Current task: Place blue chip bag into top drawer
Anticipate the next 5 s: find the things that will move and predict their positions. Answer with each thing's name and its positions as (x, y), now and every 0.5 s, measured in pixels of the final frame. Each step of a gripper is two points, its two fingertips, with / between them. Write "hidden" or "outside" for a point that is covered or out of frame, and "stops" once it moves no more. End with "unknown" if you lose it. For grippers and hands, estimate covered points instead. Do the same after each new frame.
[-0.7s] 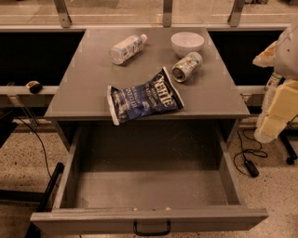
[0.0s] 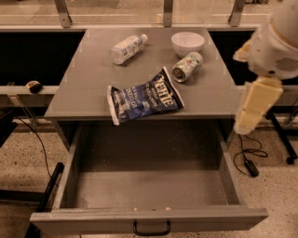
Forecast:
blue chip bag: (144, 99) (144, 99) (144, 99) (144, 99) (144, 99) (142, 104) (141, 107) (148, 106) (162, 119) (166, 139) (154, 154)
robot gripper with yellow fingers: (241, 132)/(239, 111) (206, 125)/(203, 102) (182, 125)/(179, 98) (168, 129)/(163, 97) (162, 133)/(154, 99) (146, 128)/(143, 106) (140, 123)/(139, 112) (142, 118)/(142, 112) (154, 130)/(154, 124) (159, 149)/(158, 143) (147, 164)/(146, 158)

